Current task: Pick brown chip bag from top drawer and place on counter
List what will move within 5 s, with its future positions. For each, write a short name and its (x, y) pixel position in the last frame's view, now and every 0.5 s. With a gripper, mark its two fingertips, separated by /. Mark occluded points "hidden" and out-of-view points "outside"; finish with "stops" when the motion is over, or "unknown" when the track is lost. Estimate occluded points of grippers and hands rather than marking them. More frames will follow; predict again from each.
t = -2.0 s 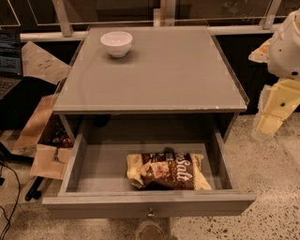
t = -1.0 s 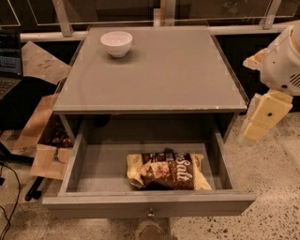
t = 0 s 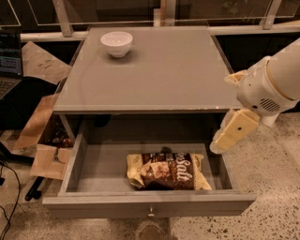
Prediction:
robot gripper: (215, 150)/(225, 79) (215, 150)/(226, 77) (210, 157)/(226, 87) (202, 165)/(221, 101) (194, 169)/(213, 110) (188, 174)/(206, 117) (182, 178)/(200, 124) (178, 178)/(197, 127) (172, 178)/(191, 131) (165, 178)/(184, 135) (163, 179)/(181, 140)

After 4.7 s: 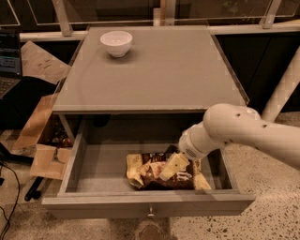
brown chip bag: (167, 172) (167, 172) (167, 172) (167, 172) (166, 172) (168, 170) (174, 164) (181, 153) (184, 138) (186, 123) (187, 108)
robot gripper: (163, 178)/(182, 136) (164, 180)/(180, 142) (165, 182)/(179, 148) (165, 183)/(175, 157) (165, 181)/(169, 167) (166, 179)/(169, 167) (172, 174)/(174, 165) (178, 165)/(180, 157) (182, 151)/(183, 144) (185, 137)/(186, 130) (187, 123)/(188, 116)

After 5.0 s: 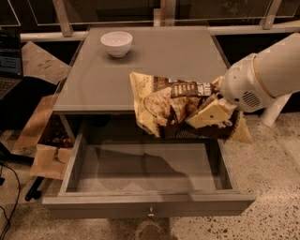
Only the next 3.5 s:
brown chip bag: (187, 108) (186, 91) (184, 74) (185, 73) (187, 73) (187, 72) (189, 72) (200, 69)
robot gripper: (187, 123)/(188, 116) (182, 104)/(184, 97) (178, 84)/(180, 77) (179, 81)/(181, 74) (180, 79)/(182, 72) (181, 77)/(183, 70) (182, 78)/(186, 67) (178, 79)/(194, 55)

